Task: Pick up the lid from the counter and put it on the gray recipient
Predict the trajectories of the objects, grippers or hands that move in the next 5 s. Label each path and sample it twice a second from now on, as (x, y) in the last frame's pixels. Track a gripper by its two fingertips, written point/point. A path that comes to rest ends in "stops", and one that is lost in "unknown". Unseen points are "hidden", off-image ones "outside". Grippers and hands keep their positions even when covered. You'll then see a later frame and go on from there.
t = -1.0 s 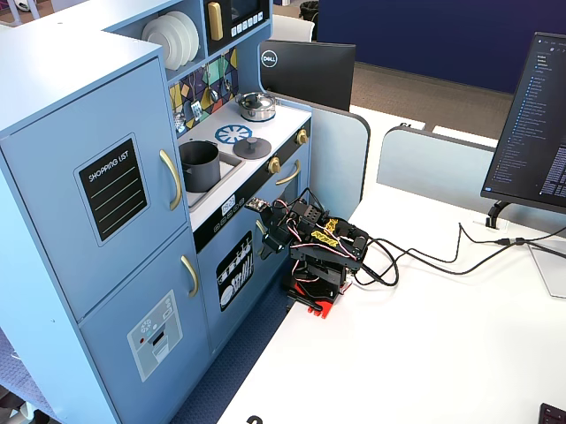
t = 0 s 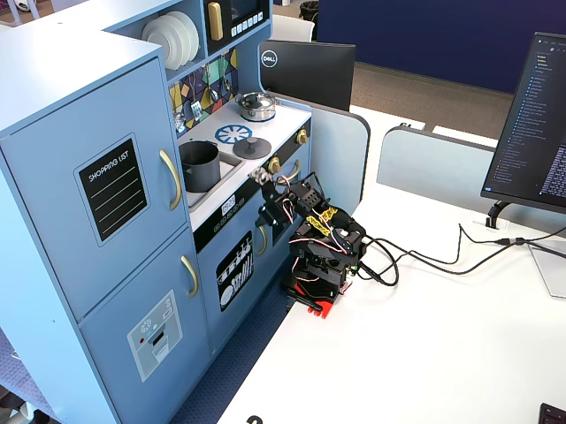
gray round lid with knob: (252, 148) (252, 148) (252, 148) (252, 148) (252, 148) (251, 145) (249, 140) (248, 135) (214, 119) (198, 135) (198, 145)
black robot gripper: (256, 225)/(258, 223) (250, 179)/(252, 174) (247, 147)/(256, 141) (247, 142)/(266, 137) (245, 146)/(265, 140) (244, 145)/(261, 139) (243, 138)/(255, 133) (241, 131)/(250, 127) (209, 116)/(213, 111) (192, 131)/(196, 126) (192, 142)/(196, 137)

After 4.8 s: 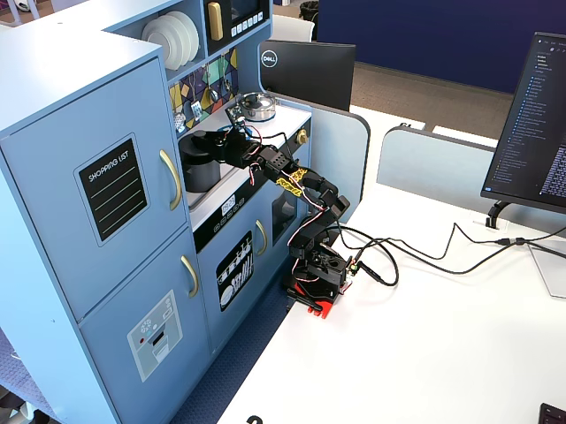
black robot gripper: (193, 140)/(196, 135) (191, 145)/(196, 140) (190, 149)/(195, 144) (185, 154)/(196, 145) (181, 156)/(196, 146) (186, 157)/(202, 145) (212, 167)/(226, 155) (238, 193)/(245, 188) (235, 225)/(238, 222) (242, 240)/(245, 237) (253, 251)/(255, 248)

